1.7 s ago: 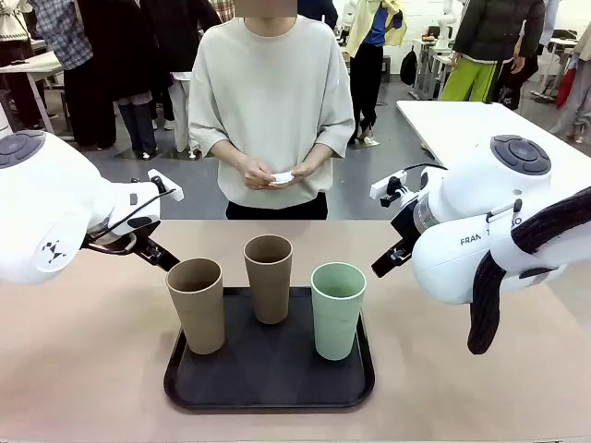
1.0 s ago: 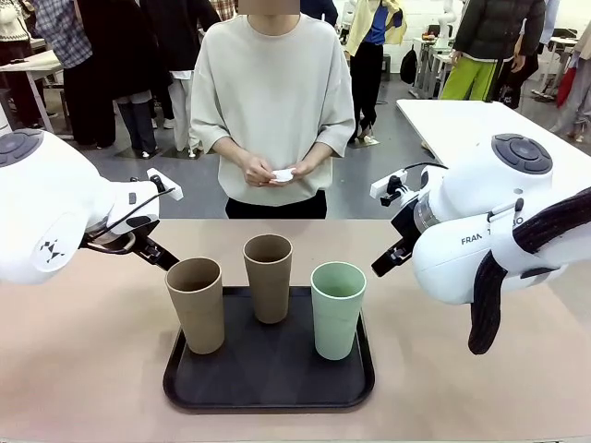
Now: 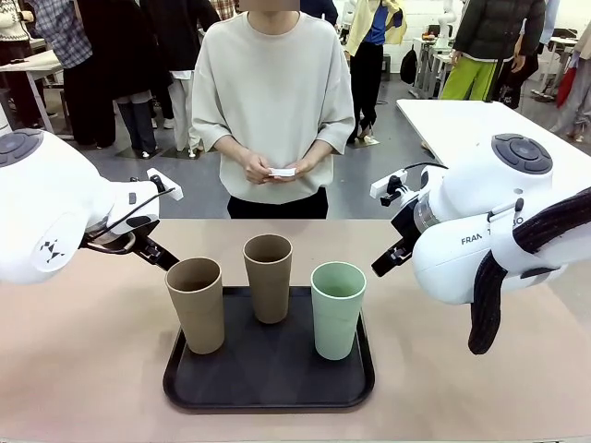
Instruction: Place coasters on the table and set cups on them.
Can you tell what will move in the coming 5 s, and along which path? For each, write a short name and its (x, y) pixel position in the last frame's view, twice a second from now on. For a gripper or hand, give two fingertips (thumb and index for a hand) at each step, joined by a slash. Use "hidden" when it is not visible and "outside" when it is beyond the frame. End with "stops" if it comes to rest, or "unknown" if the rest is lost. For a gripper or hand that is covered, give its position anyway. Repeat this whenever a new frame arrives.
white coaster: (282, 172) (282, 175) (281, 176) (278, 177) (278, 179) (278, 179) (279, 180) (279, 189) (279, 216) (279, 248) (278, 248)
white coaster: (283, 173) (283, 175) (282, 178) (280, 179) (280, 179) (280, 180) (281, 182) (293, 182) (300, 182) (298, 182) (284, 183)
hand on the left: (271, 171)/(269, 176) (271, 174)/(270, 180) (270, 176)/(268, 182) (268, 177)/(265, 182) (268, 177)/(265, 183) (270, 177)/(265, 184) (272, 178)/(267, 184) (270, 190)/(265, 195) (269, 212)/(263, 217) (271, 227)/(263, 232) (269, 204)/(261, 210)
hand on the right: (287, 167)/(285, 177) (288, 169)/(286, 179) (287, 173)/(287, 182) (284, 175)/(286, 184) (283, 176)/(286, 184) (284, 177)/(287, 184) (284, 178)/(287, 185) (299, 179)/(297, 186) (309, 180)/(303, 187) (306, 180)/(301, 188) (291, 182)/(287, 189)
robot's left gripper: (176, 271)/(146, 252) (171, 265)/(141, 245) (133, 256)/(101, 232) (119, 271)/(86, 246) (115, 224)/(96, 229) (41, 223)/(40, 254) (3, 229)/outside outside outside stops
robot's right gripper: (409, 249)/(378, 269) (412, 245)/(381, 265) (477, 229)/(440, 258) (505, 246)/(467, 280) (514, 259)/(478, 261) (554, 267)/(528, 236) outside/(578, 226) outside outside outside outside

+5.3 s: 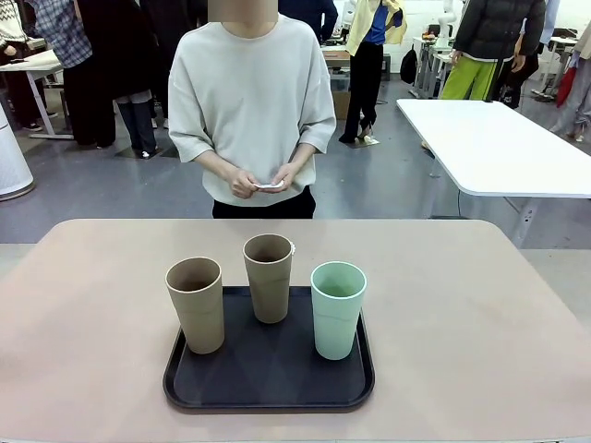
white coaster: (269, 185) (266, 185) (270, 185) (281, 185) stops
hand on the left: (259, 186)/(254, 190) (256, 185)/(251, 190) (259, 185)/(255, 190) (270, 184)/(266, 189) stops
hand on the right: (274, 183)/(272, 190) (271, 183)/(270, 190) (275, 183)/(274, 190) (286, 182)/(286, 189) (291, 182)/(290, 189) stops
robot's left gripper: outside outside (11, 241)/(14, 232) (58, 289)/(72, 247) (73, 294)/(89, 253) (79, 288)/(94, 248) (106, 300)/(127, 264) (100, 304)/(124, 270) (109, 300)/(129, 264) (106, 301)/(125, 265) (115, 311)/(138, 272)

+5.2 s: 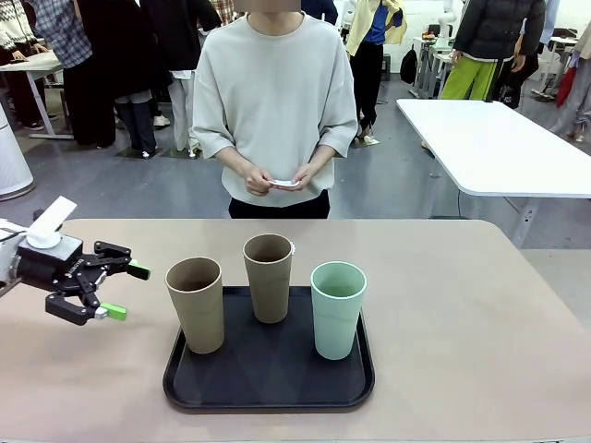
brown cup: (198, 305) (198, 305) (198, 305) (198, 305) (199, 306) (202, 307) (204, 308) (207, 307) (209, 307) (209, 291) (211, 254)
robot's left gripper: (124, 316)/(146, 277) (149, 312)/(165, 275) (158, 321)/(175, 284) (170, 327)/(186, 291) (176, 336)/(193, 299) (186, 340)/(204, 303) (195, 343)/(214, 306) (204, 339)/(221, 303) (225, 324)/(228, 316) (214, 333)/(227, 302) (219, 261)/(232, 231)

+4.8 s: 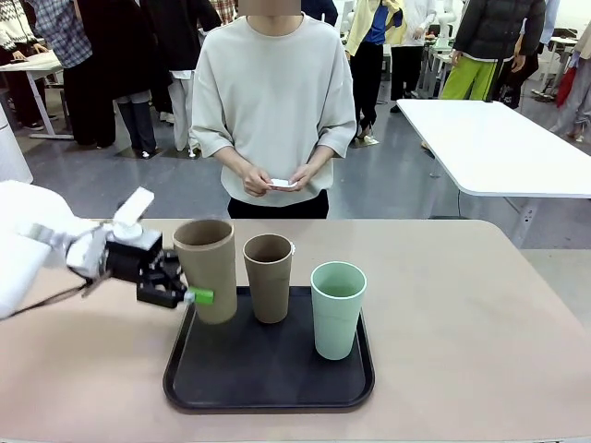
brown cup: (208, 270) (216, 230) (216, 207) (206, 167) (218, 160) (239, 172) (248, 180) (251, 183) (256, 197) (261, 210) (270, 215)
robot's left gripper: (215, 294)/(228, 264) (229, 240)/(240, 213) (226, 241)/(238, 214) (211, 183)/(222, 167) (225, 180)/(232, 168) (250, 193)/(252, 177) (257, 200)/(259, 184) (257, 201)/(259, 185) (261, 215)/(264, 199) (265, 227)/(268, 211) (273, 232)/(275, 215)

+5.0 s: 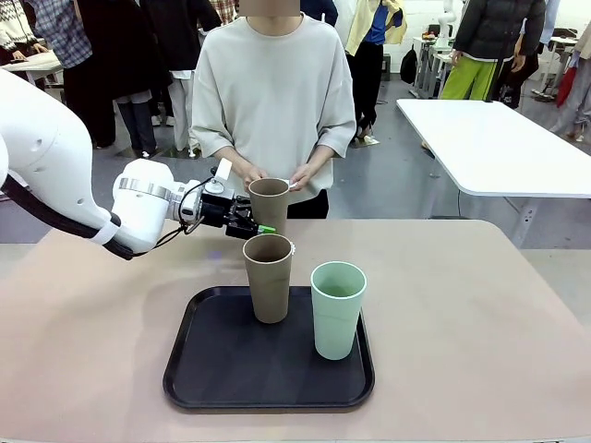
robot's left gripper: (273, 232)/(275, 215) (275, 231)/(276, 214) (275, 231)/(276, 215) (275, 231)/(276, 215) (277, 236)/(278, 220) (278, 233)/(279, 216) (279, 234)/(279, 218) (280, 233)/(280, 217) (278, 237)/(279, 220) (277, 241)/(279, 223) (271, 245)/(276, 225)

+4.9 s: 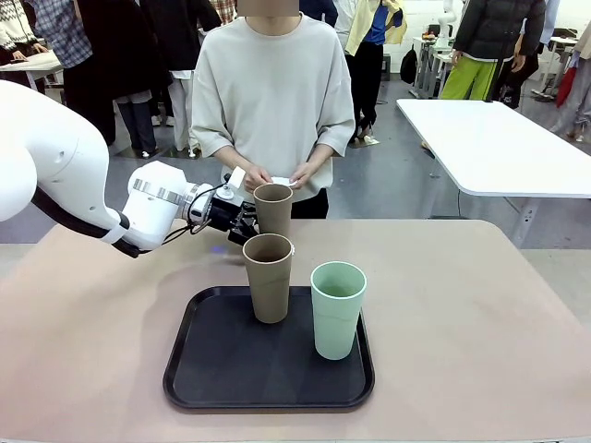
robot's left gripper: (272, 244)/(277, 225) (264, 246)/(270, 226) (260, 249)/(266, 229) (233, 232)/(240, 210) (184, 208)/(195, 178) (174, 208)/(185, 179) (174, 213)/(181, 185) (174, 213)/(157, 188) (178, 210)/(159, 186) (188, 207)/(164, 195) (107, 194)/(86, 214)

